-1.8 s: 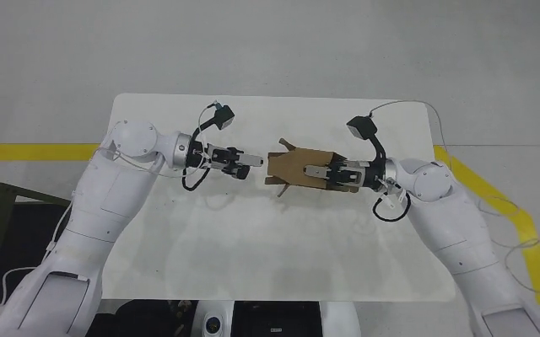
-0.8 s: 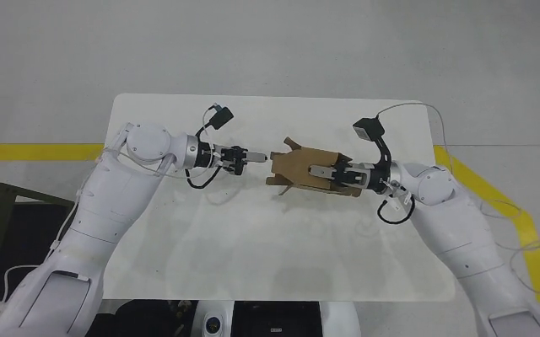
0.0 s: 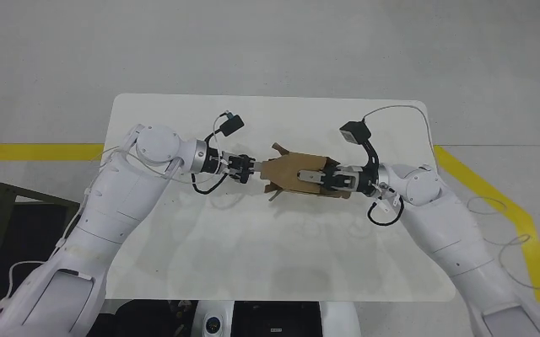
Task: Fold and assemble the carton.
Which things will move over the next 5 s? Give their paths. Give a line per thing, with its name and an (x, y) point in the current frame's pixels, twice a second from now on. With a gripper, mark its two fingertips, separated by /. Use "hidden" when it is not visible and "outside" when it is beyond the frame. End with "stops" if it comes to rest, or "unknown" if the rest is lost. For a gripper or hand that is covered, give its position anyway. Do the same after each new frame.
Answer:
brown cardboard carton: (305, 174) (299, 178) (294, 180) (308, 159) (305, 162) (302, 164) (300, 174) (299, 187) (300, 178) (303, 174) (307, 170)
robot's left gripper: (249, 175)/(273, 169) (253, 170)/(277, 165) (253, 170)/(277, 163) (250, 177)/(274, 170) (253, 177)/(277, 170) (255, 179)/(280, 174) (253, 176)/(278, 169) (245, 166)/(268, 157) (249, 173)/(274, 165) (252, 175)/(276, 168) (254, 176)/(279, 169)
robot's right gripper: (297, 175)/(297, 174) (292, 180)/(292, 180) (287, 185)/(286, 185) (301, 160)/(301, 159) (298, 160)/(298, 160) (292, 166)/(292, 166) (295, 168)/(294, 168) (289, 190)/(289, 190) (291, 180)/(291, 180) stops

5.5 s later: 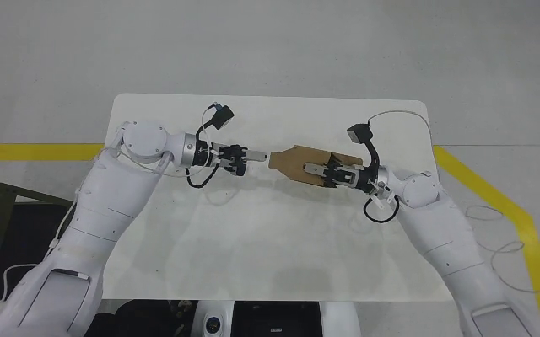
brown cardboard carton: (311, 166) (308, 166) (305, 167) (300, 169) (296, 170) (295, 170) (295, 172) (288, 176) (278, 181) (281, 180) (284, 178)
robot's left gripper: (246, 167)/(266, 157) (250, 170)/(274, 163) (246, 171)/(270, 161) (249, 173)/(272, 162) (255, 177)/(275, 164) (260, 179)/(280, 166) (258, 175)/(278, 163) (247, 163)/(267, 156) (237, 159)/(259, 155) (228, 154)/(252, 154) (221, 143)/(250, 159)
robot's right gripper: (303, 166)/(303, 166) (299, 166)/(299, 166) (295, 169)/(294, 169) (288, 172)/(287, 172) (284, 172)/(284, 172) (284, 171)/(284, 171) (286, 170)/(285, 170) (273, 176)/(273, 176) (260, 180)/(263, 181) (271, 180)/(274, 178) (280, 186)/(286, 178)

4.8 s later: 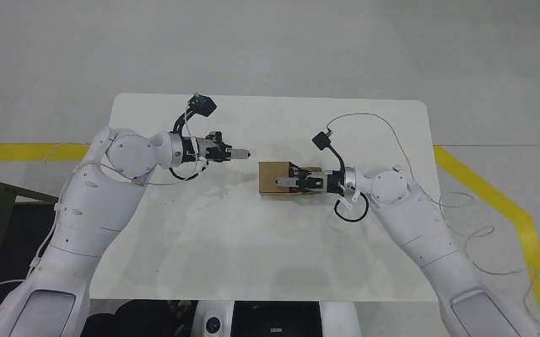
robot's left gripper: (221, 142)/(250, 155) (221, 143)/(250, 159) (217, 141)/(250, 162) (223, 138)/(251, 172) (231, 135)/(253, 182) (232, 134)/(252, 183) (229, 139)/(247, 187) (255, 154)/(258, 206) (256, 148)/(263, 197) (267, 152)/(272, 202) (272, 153)/(276, 203)
robot's right gripper: (277, 182)/(281, 177) (285, 184)/(293, 176) (296, 180)/(301, 172) (304, 170)/(304, 170) (304, 170)/(305, 169) (304, 170)/(305, 169) (311, 183)/(311, 183) (311, 194)/(311, 194) (305, 193)/(306, 193) (300, 188)/(300, 188) (290, 184)/(290, 184)

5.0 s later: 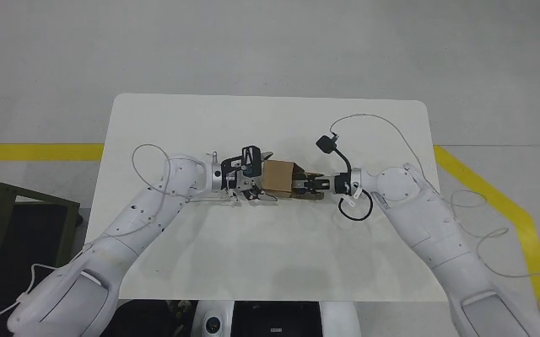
robot's right gripper: (290, 184)/(290, 184) (292, 182)/(292, 182) (305, 175)/(305, 175) (295, 180)/(295, 180) (285, 183)/(285, 183) (281, 181)/(281, 181) (297, 175)/(298, 175) (320, 178)/(325, 178) (318, 184)/(326, 184) (304, 182)/(311, 181) (310, 179)/(319, 180)

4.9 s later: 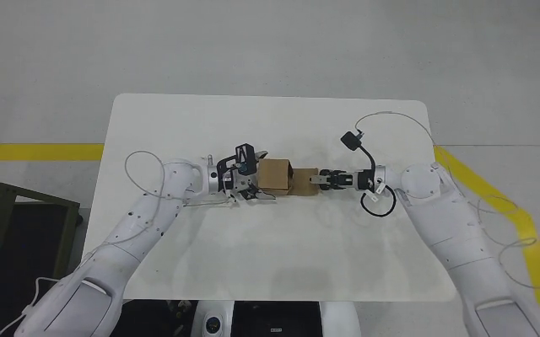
robot's right gripper: (310, 179)/(318, 179) (301, 183)/(310, 184) (292, 180)/(299, 179) (284, 181)/(289, 181) (286, 180)/(290, 180) (286, 179)/(291, 178) (284, 178)/(288, 177) (287, 174)/(291, 174) stops

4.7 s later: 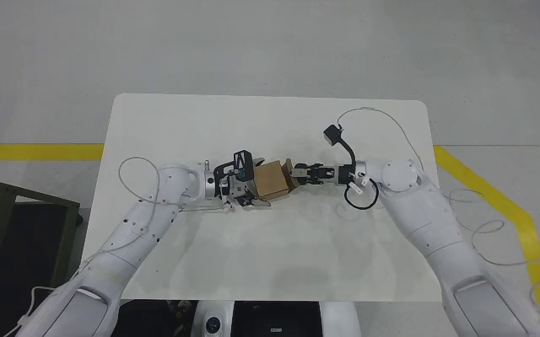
robot's left gripper: (263, 160)/(270, 207) (263, 160)/(270, 207) (263, 160)/(270, 208) (263, 161)/(270, 208) (265, 162)/(271, 209) (266, 162)/(272, 210) (261, 158)/(268, 206) (238, 153)/(250, 202) (203, 124)/(228, 167) (171, 93)/(204, 133) (149, 81)/(188, 118)
robot's right gripper: (290, 172)/(292, 174) (287, 174)/(290, 174) (280, 175)/(283, 175) (284, 176)/(287, 176) (293, 172)/(293, 172) (286, 178)/(286, 178) (293, 172)/(293, 172) (310, 168)/(311, 164) (340, 161)/(351, 127) (358, 144)/(389, 103) (359, 137)/(395, 95)

